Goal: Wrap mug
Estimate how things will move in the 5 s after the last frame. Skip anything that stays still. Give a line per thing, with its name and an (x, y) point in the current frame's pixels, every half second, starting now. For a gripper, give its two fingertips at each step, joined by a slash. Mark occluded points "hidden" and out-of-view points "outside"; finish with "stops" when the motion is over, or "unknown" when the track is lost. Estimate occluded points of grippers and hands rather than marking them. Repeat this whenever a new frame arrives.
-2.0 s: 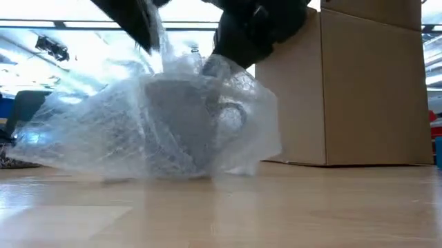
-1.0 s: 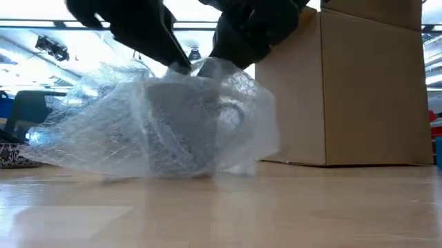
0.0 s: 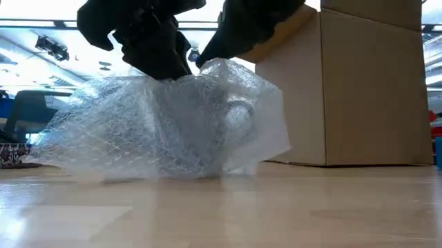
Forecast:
gray mug: (194, 126) (193, 127) (193, 127) (229, 127) (290, 119) (304, 120) (305, 123) (305, 123) (317, 123) (320, 123) (327, 124)
clear bubble wrap: (168, 125) (166, 124) (165, 123) (201, 121) (277, 98) (287, 102) (280, 114) (280, 114) (301, 115) (306, 115) (316, 114)
left gripper: (190, 101)/(199, 96) (166, 51)/(173, 47) (121, 109)/(132, 104) (145, 137)/(153, 129) (199, 120)/(205, 112) (213, 140)/(219, 133) (218, 170)/(224, 164) (207, 151)/(213, 145) (217, 155)/(222, 149) (221, 158)/(226, 153) (214, 155)/(220, 149)
right gripper: (195, 64)/(203, 69) (209, 87)/(217, 91) (211, 92)/(220, 95) (234, 94)/(244, 98) (282, 84)/(294, 87) (291, 76)/(302, 78) (289, 69)/(298, 70) (287, 89)/(297, 90) (300, 79)/(311, 81) (308, 75)/(317, 77) (313, 92)/(323, 93)

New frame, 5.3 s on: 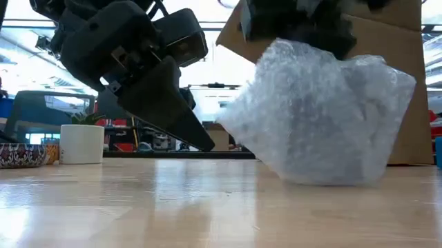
gray mug: (333, 124) (338, 124) (330, 125) (326, 126) (323, 127) (320, 128) (320, 128) (322, 130) (324, 132) stops
clear bubble wrap: (323, 114) (329, 112) (317, 113) (315, 115) (313, 116) (311, 118) (311, 119) (315, 125) stops
right gripper: (316, 104)/(327, 105) (360, 74)/(371, 74) (340, 81)/(351, 82) (325, 73)/(335, 75) (310, 66)/(319, 67) (297, 60)/(305, 61) (289, 56)/(297, 58) (300, 81)/(310, 82) (304, 86)/(313, 87) (305, 103)/(314, 104) (306, 125)/(315, 126)

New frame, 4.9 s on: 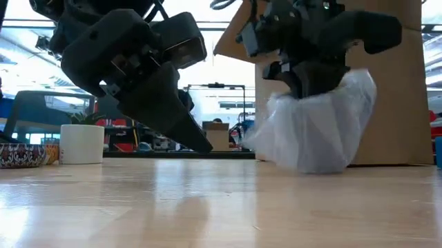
gray mug: (324, 133) (329, 134) (339, 134) (333, 133) (317, 131) (300, 130) stops
clear bubble wrap: (315, 127) (322, 129) (335, 129) (328, 128) (309, 127) (289, 125) stops
left gripper: (207, 154)/(213, 148) (205, 149)/(211, 143) (204, 151)/(210, 144) (195, 148)/(202, 141) (182, 142)/(189, 137) (168, 137)/(175, 133) (162, 115)/(169, 110) stops
right gripper: (306, 125)/(316, 125) (316, 128)/(327, 128) (328, 137)/(338, 137) (317, 132)/(327, 133) (294, 115)/(304, 116) (271, 99)/(281, 100) (264, 48)/(269, 51) (270, 91)/(279, 92) (282, 111)/(291, 113) (294, 109)/(304, 111) (305, 100)/(315, 101)

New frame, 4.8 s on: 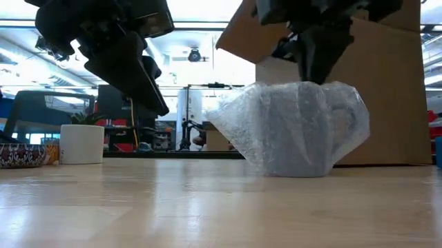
gray mug: (301, 131) (297, 130) (297, 130) (297, 130) (285, 130) (284, 129) (297, 125) (307, 123) (310, 123) (314, 124) (316, 124)
clear bubble wrap: (291, 127) (285, 126) (287, 125) (287, 125) (273, 127) (275, 125) (302, 117) (320, 114) (325, 115) (330, 116) (331, 117)
left gripper: (162, 116)/(169, 112) (165, 114)/(172, 109) (165, 114)/(172, 109) (171, 109)/(178, 104) (209, 105)/(215, 98) (225, 108)/(231, 100) (232, 108)/(238, 102) (235, 109)/(241, 103) (234, 111)/(239, 105) (232, 113)/(238, 107) (231, 114)/(237, 108)
right gripper: (306, 90)/(316, 92) (304, 114)/(314, 116) (289, 114)/(299, 115) (323, 73)/(331, 74) (304, 89)/(314, 91) (292, 96)/(302, 98) (278, 81)/(289, 83) (276, 72)/(287, 75) (291, 74)/(303, 76) (306, 75)/(320, 77) (316, 78)/(330, 80)

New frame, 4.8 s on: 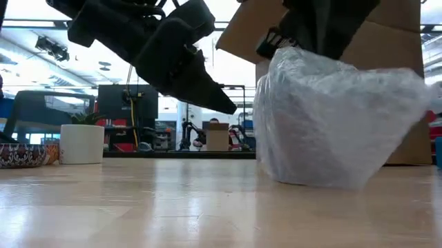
gray mug: (316, 124) (315, 124) (314, 124) (314, 124) (312, 124) (309, 124) (305, 124) (290, 125) (290, 116) (289, 70) (289, 24)
clear bubble wrap: (333, 117) (329, 117) (326, 116) (326, 117) (323, 118) (315, 119) (308, 120) (289, 121) (289, 112) (288, 68) (288, 23)
left gripper: (231, 114)/(237, 108) (231, 114)/(237, 108) (231, 114)/(237, 108) (231, 114)/(237, 108) (231, 115)/(237, 108) (231, 115)/(237, 108) (227, 117)/(234, 111) (214, 127)/(221, 122) (213, 131)/(220, 126) (215, 137)/(222, 131) (217, 142)/(224, 136)
right gripper: (316, 76)/(329, 78) (316, 81)/(330, 83) (316, 85)/(330, 87) (314, 87)/(328, 89) (308, 92)/(321, 94) (299, 102)/(310, 104) (296, 95)/(306, 97) (293, 64)/(304, 66) (307, 77)/(331, 77) outside outside

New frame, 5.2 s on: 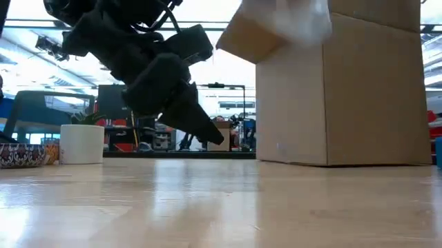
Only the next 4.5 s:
cardboard box: (338, 81) (338, 81) (338, 81) (338, 81) (338, 81) (326, 80) (320, 79) stops
left gripper: (218, 145)/(224, 138) (225, 141)/(231, 135) (213, 150)/(219, 144) (199, 159)/(205, 154) (192, 176)/(199, 170) (196, 180)/(204, 174) (206, 174)/(213, 168) (209, 171)/(216, 164) (209, 166)/(216, 156) (209, 160)/(216, 149)
right gripper: outside outside outside (325, 80)/(349, 80) (323, 92)/(350, 92) outside outside outside outside outside

